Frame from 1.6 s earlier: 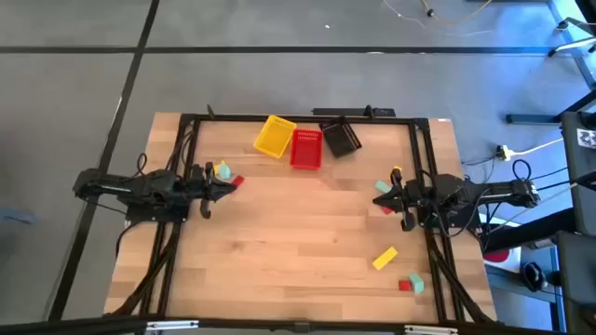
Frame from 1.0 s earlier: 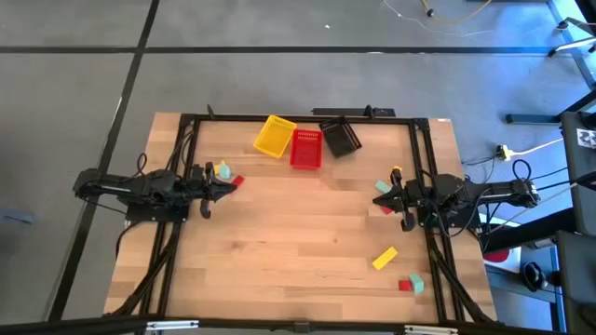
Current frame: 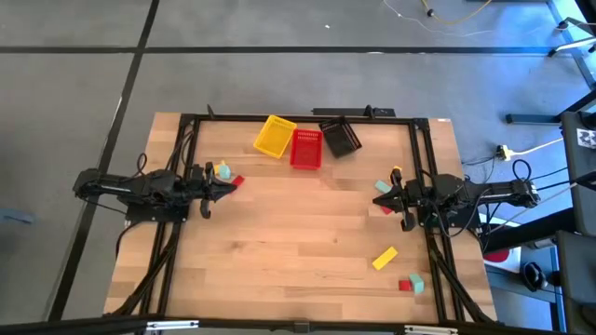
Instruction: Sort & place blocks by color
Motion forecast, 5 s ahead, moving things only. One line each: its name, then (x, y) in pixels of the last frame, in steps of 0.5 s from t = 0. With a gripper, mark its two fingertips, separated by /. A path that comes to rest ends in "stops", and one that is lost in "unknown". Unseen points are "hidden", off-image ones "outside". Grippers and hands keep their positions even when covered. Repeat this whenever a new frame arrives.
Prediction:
robot's left gripper: (237, 188)/(237, 188) (237, 188)/(237, 188) (237, 188)/(237, 188) (237, 188)/(237, 188) (237, 188)/(237, 188) (237, 188)/(237, 188) (237, 187)/(237, 187) (231, 160)/(232, 162) (204, 156)/(213, 161) (215, 159)/(225, 164) (217, 162)/(227, 166)

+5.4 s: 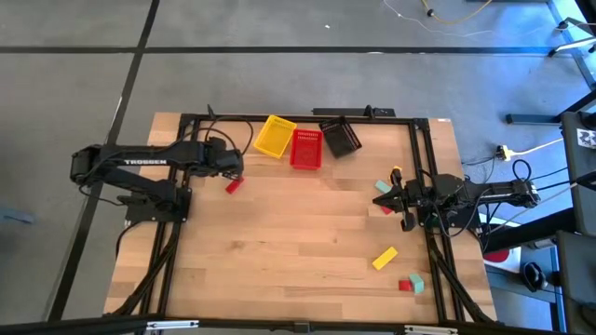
teal cylinder block: hidden hidden hidden hidden hidden (271, 146) (273, 149) (275, 152) (274, 158) (272, 155) (276, 146)
robot's left gripper: (214, 162)/(227, 166) (214, 164)/(227, 167) (216, 169)/(228, 171) (218, 173)/(230, 173) (230, 166)/(236, 167) (269, 143)/(272, 147) (271, 148)/(273, 152) (271, 148)/(273, 151) (273, 156)/(274, 162) (268, 150)/(268, 156) (275, 147)/(276, 153)
robot's right gripper: (373, 203)/(372, 201) (373, 203)/(372, 201) (373, 203)/(372, 201) (373, 203)/(372, 201) (373, 203)/(372, 201) (373, 203)/(372, 201) (373, 203)/(372, 201) (374, 201)/(373, 200) (427, 157)/(426, 156) (388, 147)/(388, 146) (374, 144)/(374, 143)

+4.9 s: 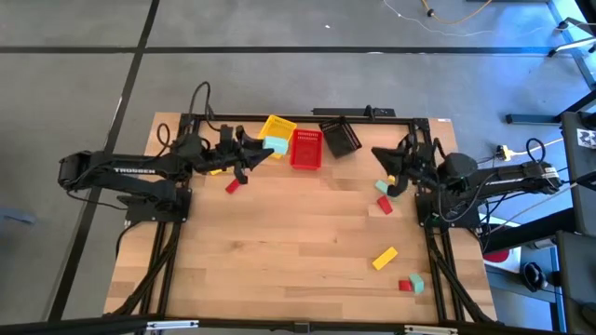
teal cylinder block: (276, 145) (277, 151) (305, 162) (317, 167) (317, 168) (341, 154) (348, 149) (346, 136) (343, 133) (340, 135) (340, 137)
robot's left gripper: (274, 144)/(275, 150) (276, 149)/(277, 155) (306, 161)/(306, 167) (315, 165)/(315, 172) (315, 166)/(315, 172) (286, 145)/(288, 157) (273, 139)/(274, 151) (271, 135)/(273, 147) stops
robot's right gripper: (372, 149)/(372, 148) (364, 155)/(364, 154) (335, 172)/(337, 161) (317, 175)/(320, 161) (318, 174)/(319, 167) (342, 160)/(344, 154) (349, 155)/(352, 149) (343, 142)/(348, 137) (344, 139)/(350, 136) (339, 137)/(345, 135) (337, 134)/(350, 128)

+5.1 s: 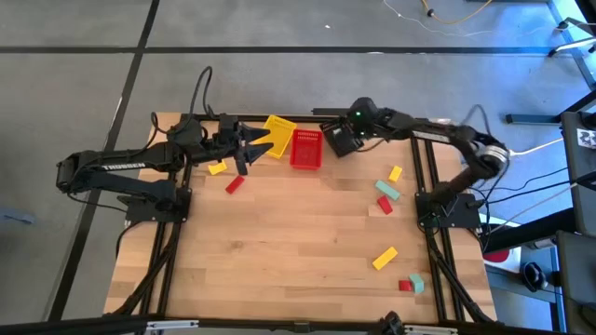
long teal block: (387, 190) (387, 190) (387, 190) (387, 190) (387, 190) (387, 190) (375, 183) (355, 171) (336, 160) (331, 157) (331, 157)
robot's right gripper: (340, 137)/(351, 129) (352, 166)/(352, 155) (355, 163)/(357, 152) (373, 183)/(385, 175) (375, 189)/(386, 180) (373, 191)/(383, 180) (376, 189)/(382, 183) (355, 176)/(359, 171) (330, 152)/(332, 146) stops

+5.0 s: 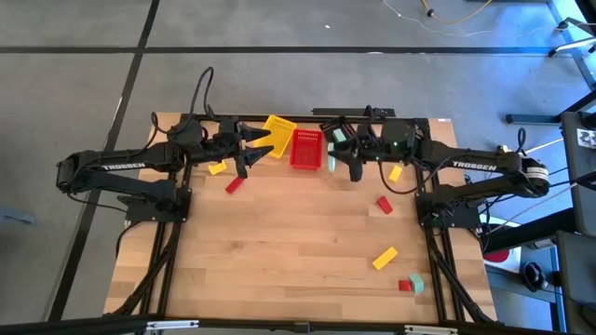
long teal block: (331, 157) (348, 139) (350, 137) (349, 139) stops
robot's right gripper: (329, 151)/(331, 146) (341, 127)/(346, 122) (339, 133)/(344, 130) (337, 135)/(346, 128) (333, 140)/(341, 130) (348, 156)/(349, 142) (352, 158)/(352, 143) (352, 157)/(352, 143) (374, 215)/(376, 206) (415, 276)/(428, 268) (414, 288)/(427, 278)

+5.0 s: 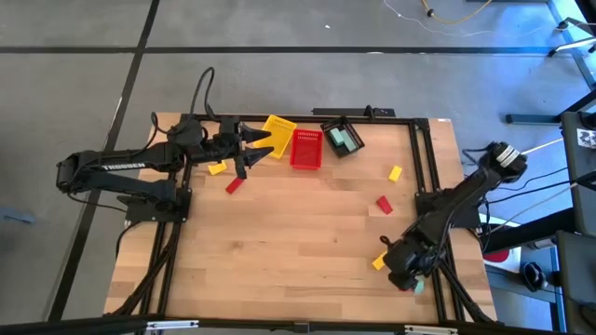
teal half-round block: (416, 284) (416, 284) (416, 284) hidden hidden (344, 221) (325, 154) (329, 153) (332, 151) (335, 145) (339, 138)
robot's right gripper: (414, 288)/(427, 278) (412, 287)/(423, 275) (415, 291)/(425, 278) (415, 290)/(421, 283) (408, 289)/(410, 283) (341, 230)/(340, 224) (321, 161)/(321, 154) (325, 163)/(325, 156) (329, 156)/(332, 151) (343, 141)/(348, 137) (341, 148)/(347, 144)

